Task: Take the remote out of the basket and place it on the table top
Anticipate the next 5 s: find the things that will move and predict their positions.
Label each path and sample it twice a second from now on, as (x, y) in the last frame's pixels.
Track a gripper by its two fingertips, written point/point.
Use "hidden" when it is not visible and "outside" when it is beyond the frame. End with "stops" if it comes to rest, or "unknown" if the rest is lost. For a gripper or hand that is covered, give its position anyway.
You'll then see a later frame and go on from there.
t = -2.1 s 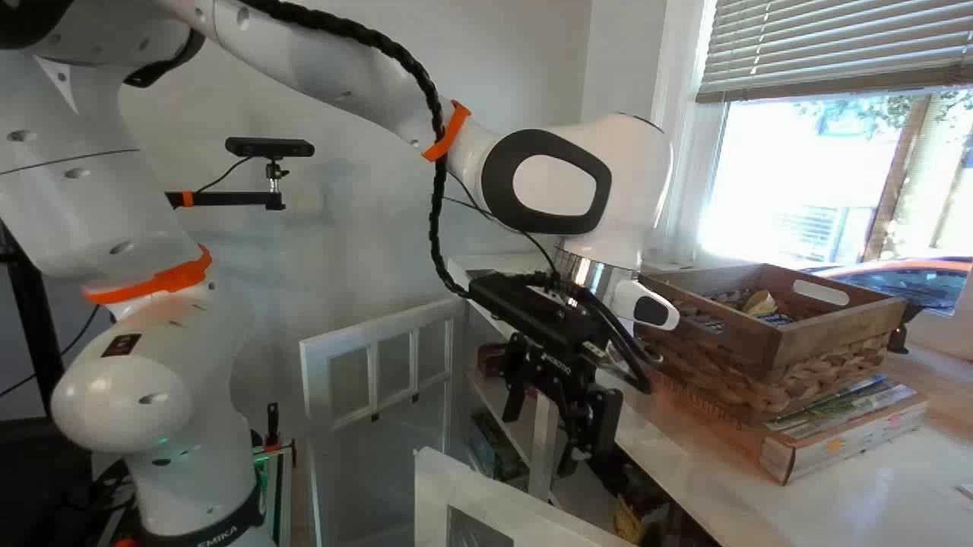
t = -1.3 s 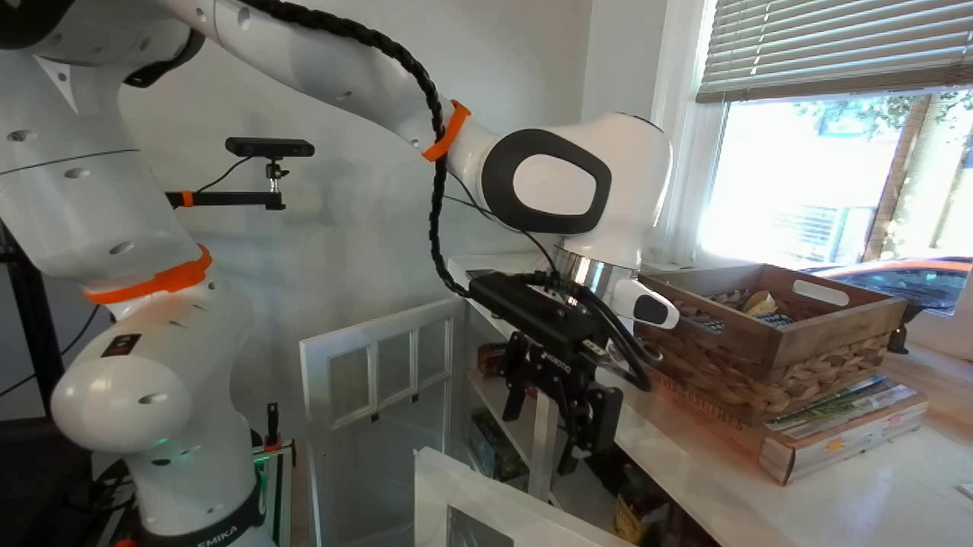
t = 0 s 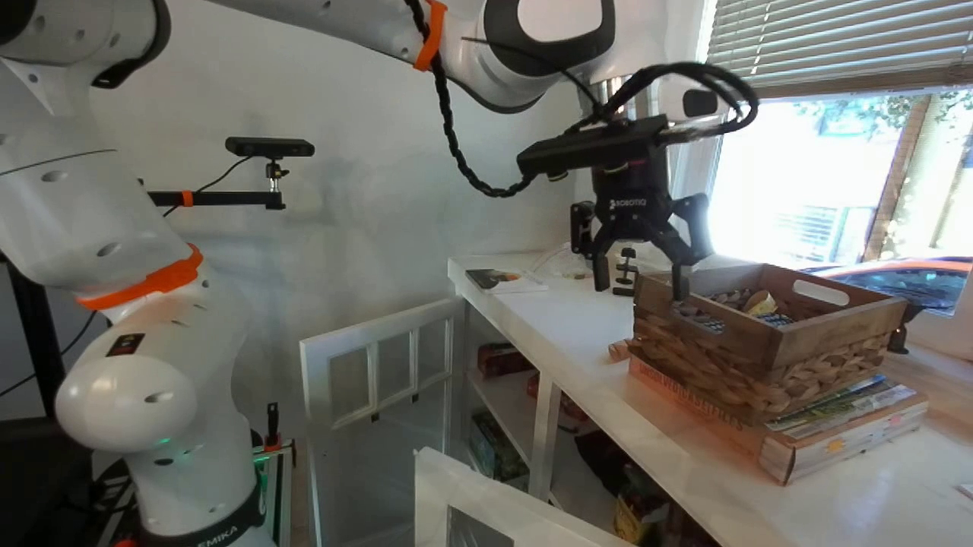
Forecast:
gripper: (678, 302)/(605, 293) (727, 261)/(646, 261) (732, 258)/(649, 260) (766, 254)/(683, 256) (773, 275)/(699, 269) (782, 296)/(711, 285) (772, 318)/(708, 299) (771, 326)/(708, 305) (780, 323)/(718, 301) (781, 340)/(722, 318) (785, 342)/(727, 320)

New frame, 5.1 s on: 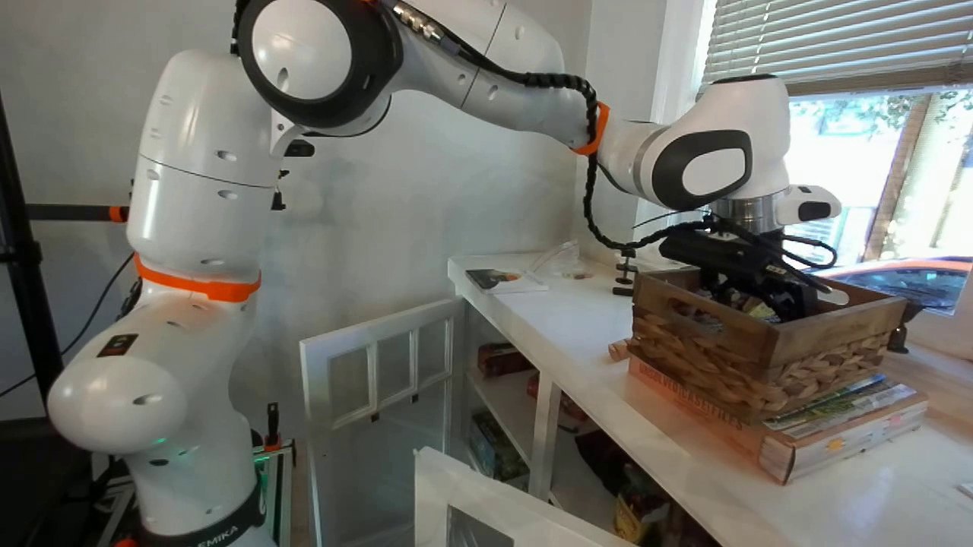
black remote control: (754, 322) (754, 322) (754, 322) (754, 322) (754, 322) (755, 323) (757, 325) (758, 324) (760, 322) (765, 306) (772, 278)
gripper: (786, 341)/(727, 319) (773, 338)/(727, 319) (761, 331)/(740, 323) (761, 321)/(756, 319) (773, 320)/(760, 314) (785, 324)/(741, 305) (777, 333)/(737, 312) (765, 329)/(750, 320) (769, 327)/(755, 320) (777, 310)/(762, 303) (789, 275)/(773, 269)

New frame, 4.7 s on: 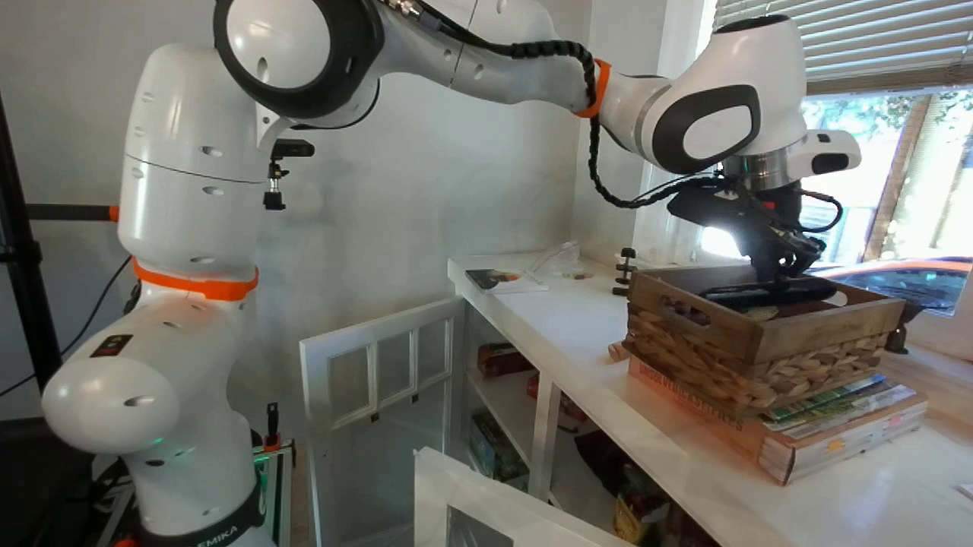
black remote control: (768, 293) (775, 265) (737, 260) (696, 258) (655, 255) (643, 295) (634, 325) stops
gripper: (782, 291)/(767, 285) (793, 258)/(777, 253) (768, 218)/(752, 217) (708, 217)/(695, 216) (670, 248)/(658, 246) (655, 291)/(644, 288) (647, 319)/(636, 316) (646, 318)/(635, 315) (655, 314)/(634, 309) (675, 297)/(632, 290) (681, 283)/(639, 278)

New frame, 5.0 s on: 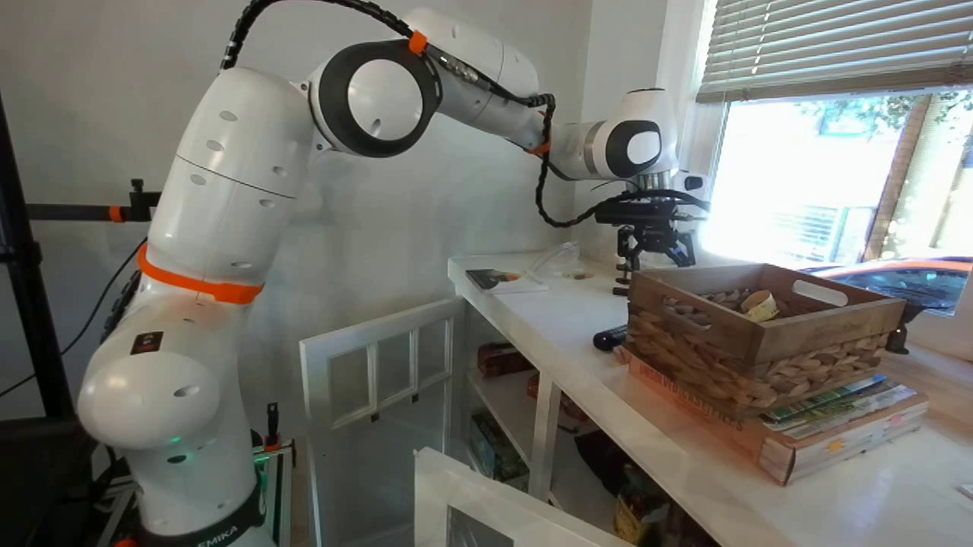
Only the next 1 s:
gripper: (681, 283)/(639, 278) (678, 276)/(637, 270) (667, 265)/(628, 259)

